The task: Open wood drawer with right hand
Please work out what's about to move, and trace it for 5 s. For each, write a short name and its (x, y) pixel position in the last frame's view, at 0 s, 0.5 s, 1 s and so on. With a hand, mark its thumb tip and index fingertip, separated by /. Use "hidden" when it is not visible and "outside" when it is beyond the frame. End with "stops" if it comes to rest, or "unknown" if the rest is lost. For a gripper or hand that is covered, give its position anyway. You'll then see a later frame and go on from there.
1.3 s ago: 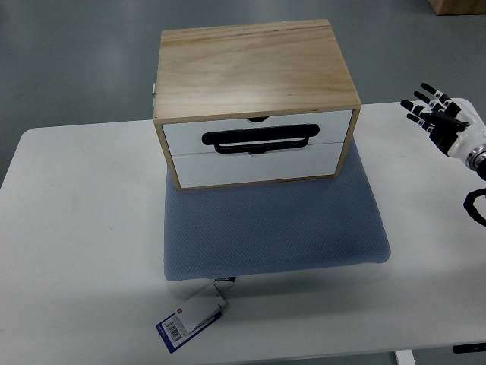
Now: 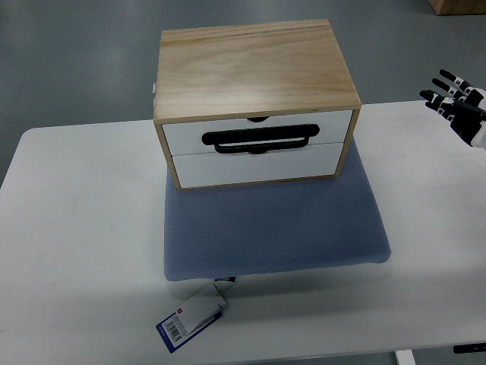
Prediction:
white-front wooden drawer with black handle: (258, 133) (258, 133) (258, 133) (258, 133) (258, 133) (258, 133) (258, 133) (258, 133) (259, 139) (261, 147) (263, 155)
black and white robot hand: (443, 106)/(441, 71) (416, 87)/(404, 49) (389, 69)/(367, 27) (330, 119)/(309, 73) (277, 163)/(259, 114) (256, 179)/(246, 138) (264, 179)/(256, 140) (276, 185)/(276, 145) (285, 192)/(280, 153) (295, 208)/(287, 169) (304, 219)/(293, 182)

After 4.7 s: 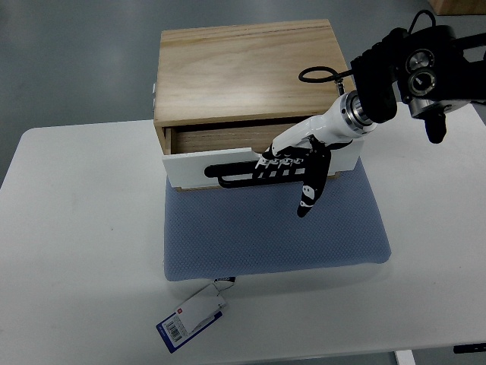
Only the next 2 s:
black and white robot hand: (300, 216)/(291, 176) (306, 221)/(295, 186) (297, 184)/(281, 147) (297, 109)/(284, 72) (311, 21)/(300, 0)

